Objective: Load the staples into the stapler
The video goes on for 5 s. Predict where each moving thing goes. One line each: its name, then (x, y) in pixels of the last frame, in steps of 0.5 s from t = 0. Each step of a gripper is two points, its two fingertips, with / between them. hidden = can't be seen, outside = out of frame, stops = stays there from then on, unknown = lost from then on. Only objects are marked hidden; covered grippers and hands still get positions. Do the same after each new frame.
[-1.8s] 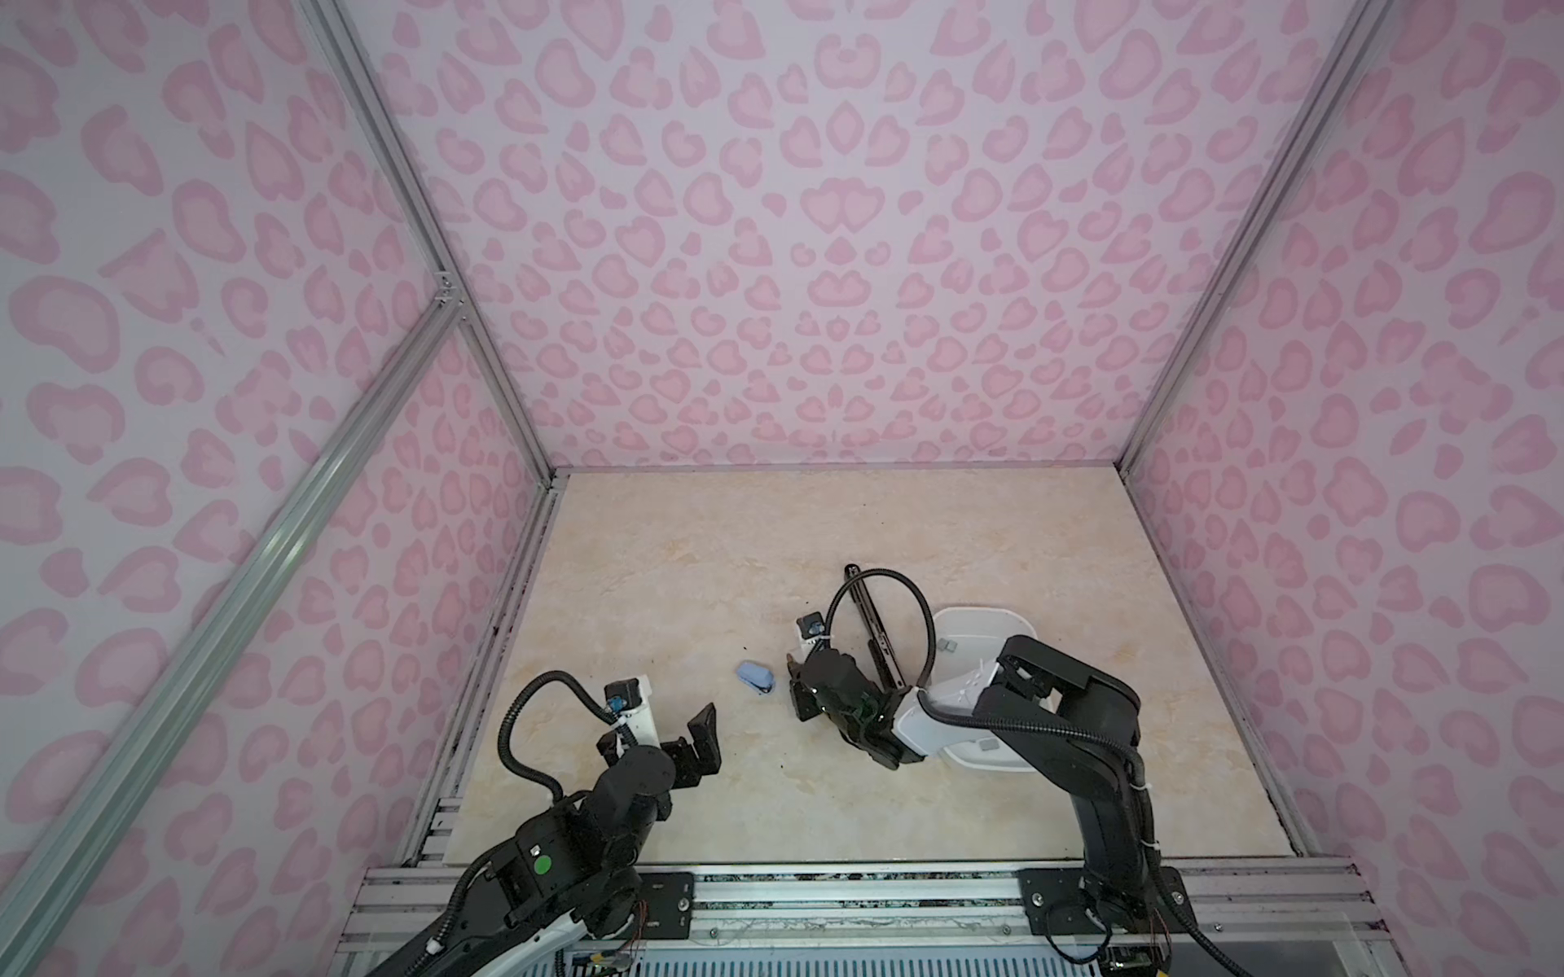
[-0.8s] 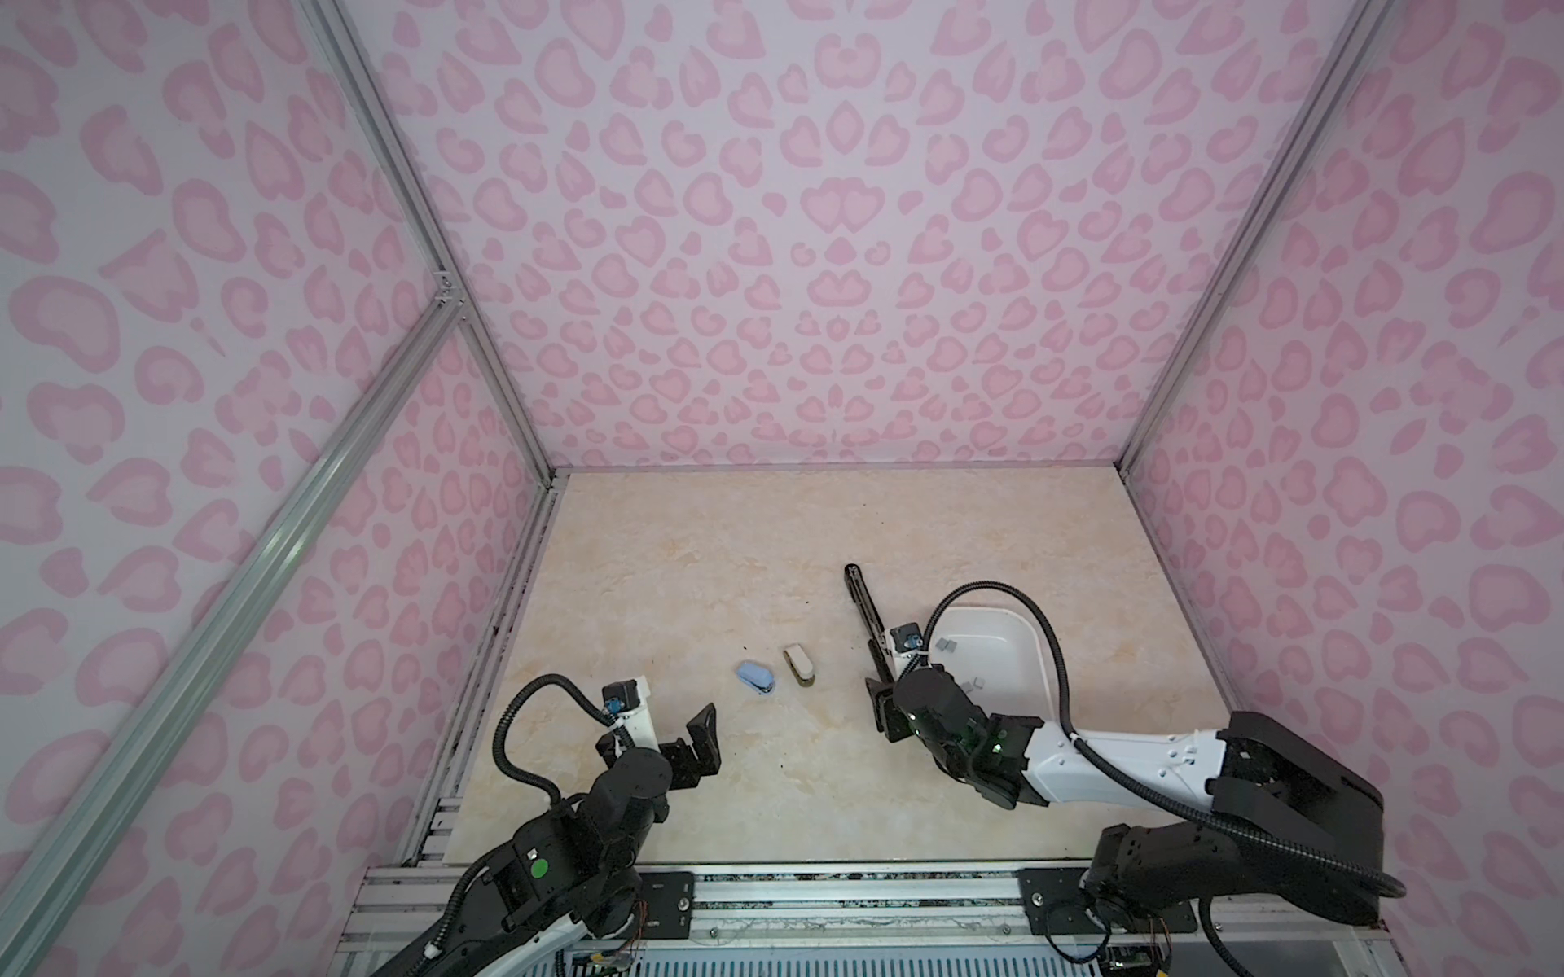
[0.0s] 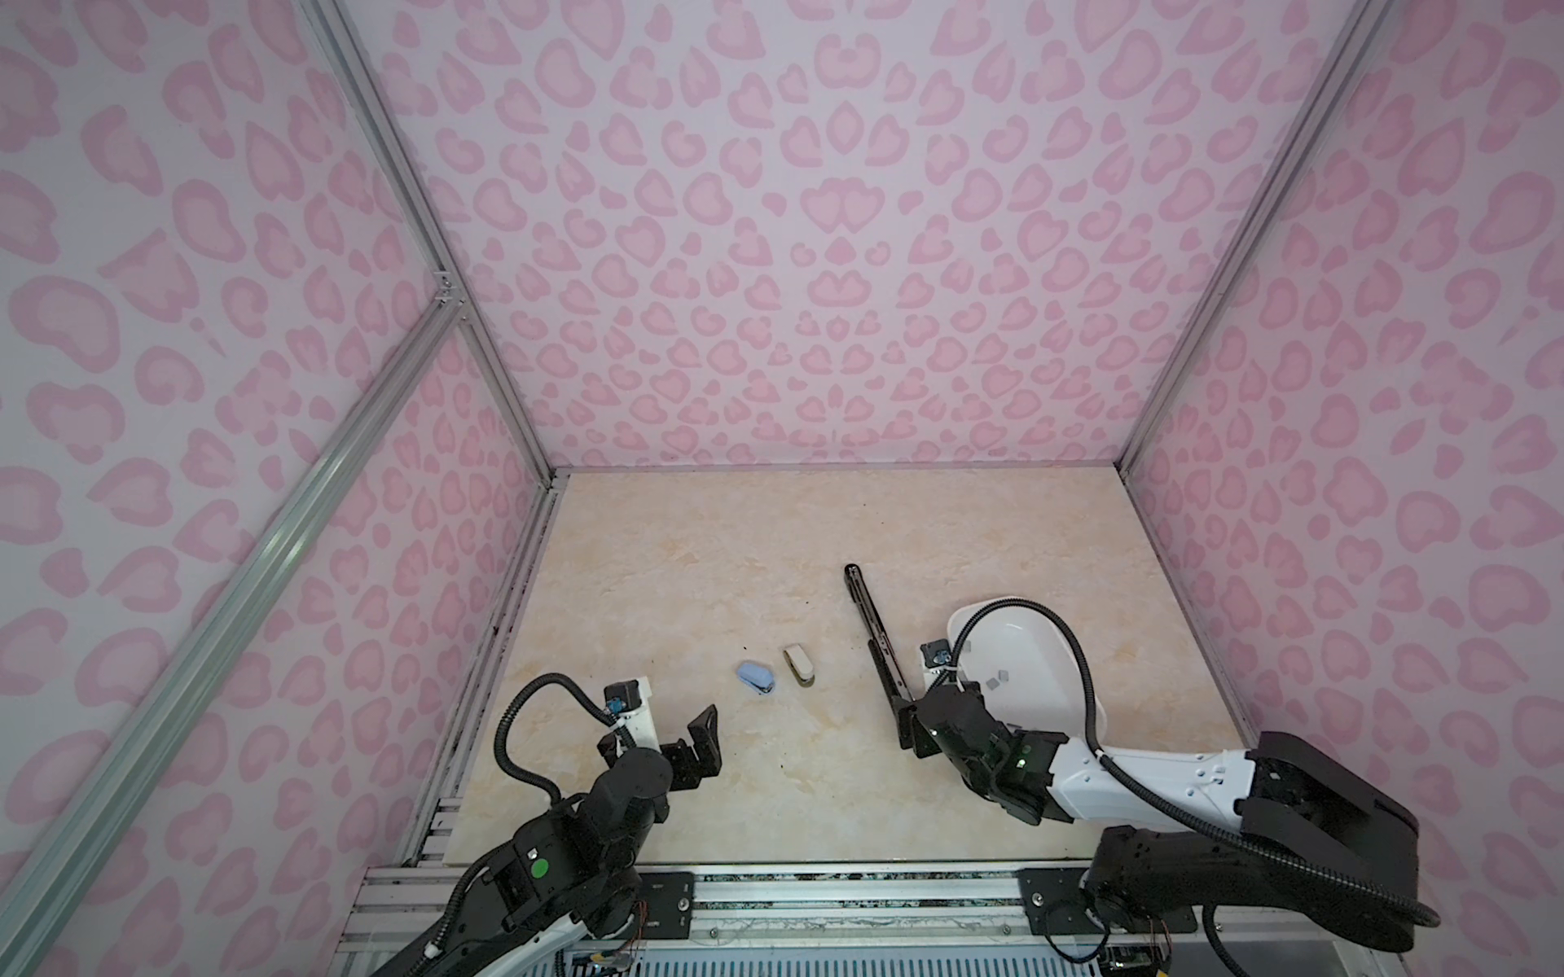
black stapler: (877, 647) (877, 649) (866, 679) (864, 696) (865, 696) (865, 696) (865, 696) (865, 696) (869, 695) (877, 693) (881, 690)
robot's left gripper: (652, 717)/(714, 709) (653, 717)/(715, 710) (653, 717)/(716, 710) (695, 716)/(747, 715) (735, 709)/(783, 710) (812, 705)/(861, 702) (844, 694)/(893, 682) (842, 683)/(888, 664) (847, 656)/(887, 633) (844, 637)/(878, 611) (856, 636)/(883, 607)
robot's right gripper: (895, 699)/(942, 686) (880, 704)/(921, 691) (871, 714)/(895, 704) (886, 756)/(909, 742) (886, 755)/(915, 736) (899, 736)/(928, 721) (898, 734)/(925, 720) (899, 737)/(925, 724) (899, 736)/(922, 725) (897, 735)/(915, 726) (898, 728)/(906, 724)

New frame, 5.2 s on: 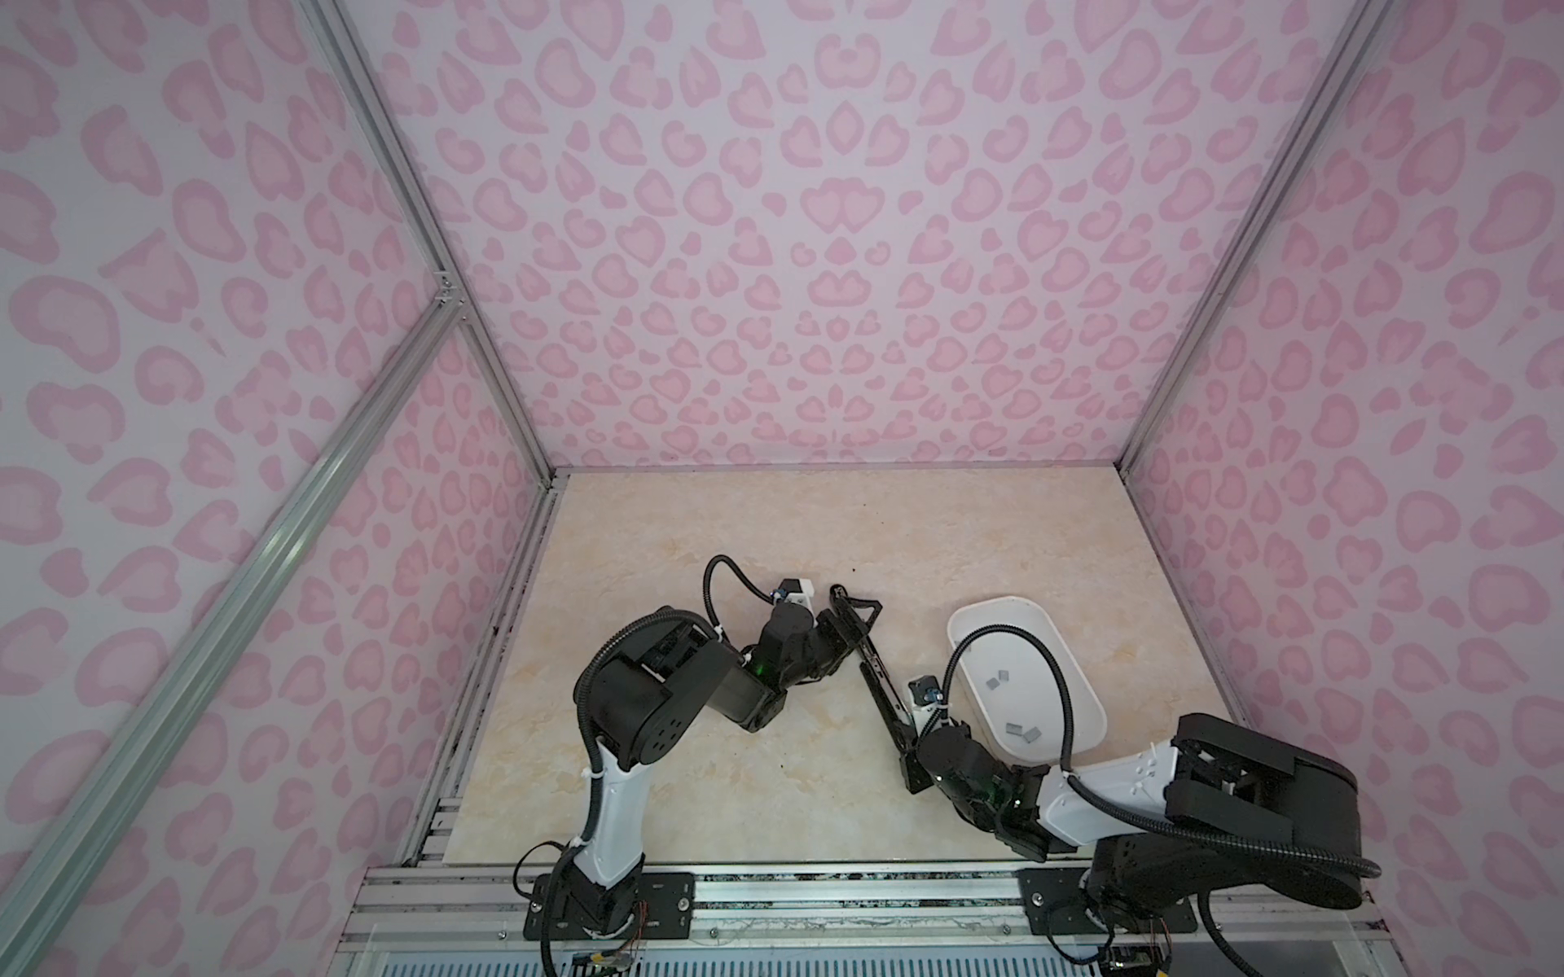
black stapler: (880, 689) (877, 691) (875, 696) (882, 706) (897, 730) (909, 725) (911, 722) (914, 719) (908, 718) (906, 722) (909, 733)
robot's left gripper: (856, 639)/(882, 610) (847, 624)/(869, 592) (845, 601)/(870, 578) (872, 613)/(896, 610) (886, 642)/(920, 652) (903, 658)/(941, 673) (920, 669)/(961, 687) (907, 674)/(959, 699) (902, 675)/(956, 707) (900, 675)/(954, 712) (919, 698)/(968, 746)
robot's right gripper: (896, 726)/(904, 723) (890, 731)/(898, 729) (890, 734)/(897, 730) (891, 737)/(901, 731) (897, 744)/(915, 735) (921, 739)/(941, 730) (946, 724)/(965, 717) (951, 720)/(971, 714) (951, 720)/(972, 715) (958, 701)/(980, 698) (960, 695)/(983, 692)

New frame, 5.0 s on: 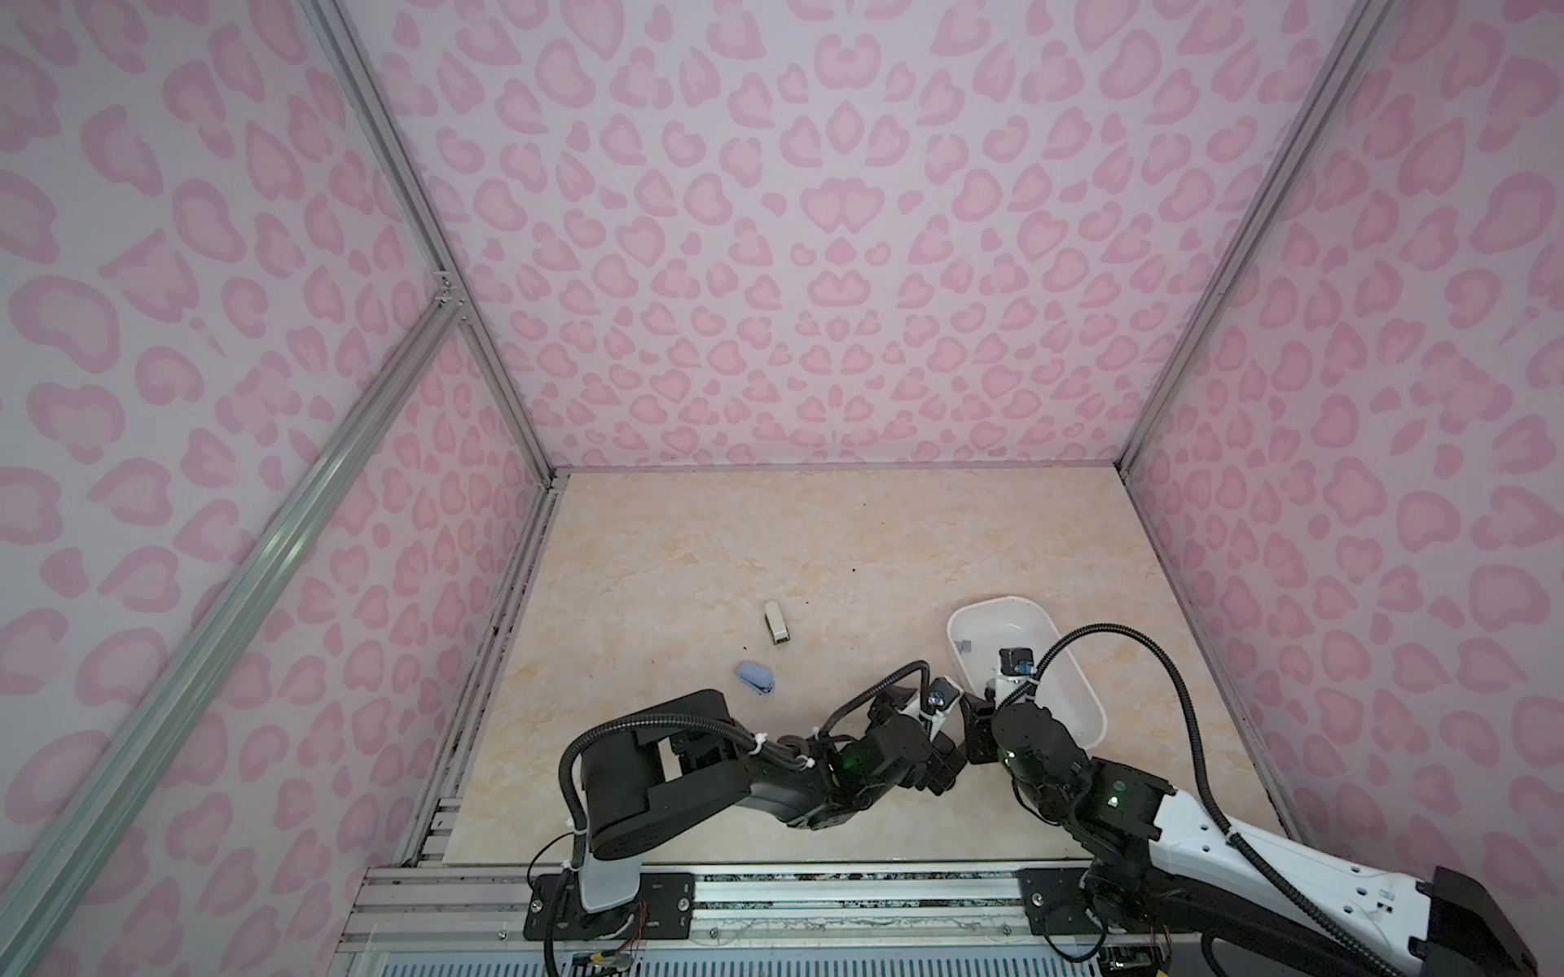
black stapler: (909, 733) (912, 754) (914, 777) (890, 739) (877, 721) (875, 723) (869, 723) stops
robot's left gripper: (919, 698)/(968, 746) (921, 715)/(968, 768) (925, 739)/(970, 797) (897, 692)/(945, 738) (869, 664)/(917, 703) (865, 665)/(914, 705) (868, 686)/(921, 721) (841, 664)/(900, 693) (781, 703)/(839, 724) (782, 709)/(839, 731) (789, 682)/(849, 704)
robot's right gripper: (960, 695)/(983, 692) (958, 696)/(982, 694) (951, 700)/(974, 697) (949, 714)/(966, 711) (907, 750)/(921, 743) (898, 739)/(901, 738) (903, 739)/(904, 739) (905, 718)/(913, 715) (875, 718)/(884, 713) (868, 727)/(874, 725) (864, 693)/(890, 685)

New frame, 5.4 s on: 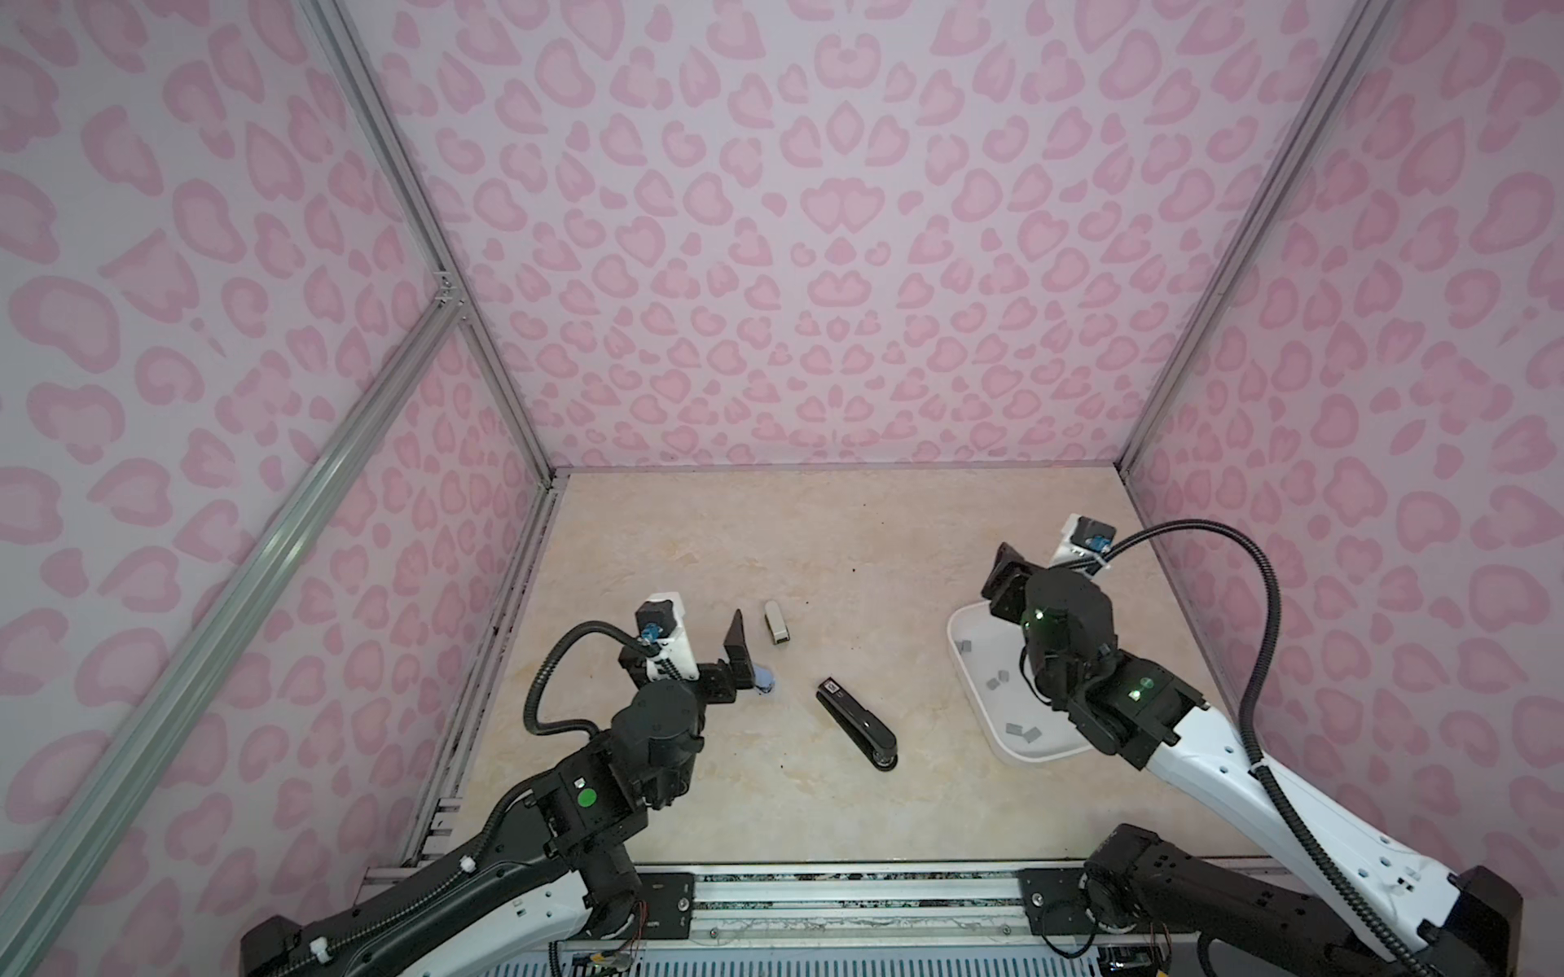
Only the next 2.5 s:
white plastic tray: (1026, 677) (1026, 677) (1014, 681) (993, 689) (973, 696) (973, 696)
robot's left gripper: (665, 616)/(738, 612) (562, 662)/(630, 641) (548, 669)/(613, 642) (539, 661)/(603, 632) (573, 611)/(638, 596) (588, 603)/(649, 592)
robot's right gripper: (1005, 547)/(1054, 565) (1104, 628)/(1137, 659) (1032, 653)/(1058, 682) (1068, 624)/(1112, 653) (1046, 602)/(1100, 613) (1044, 589)/(1107, 601)

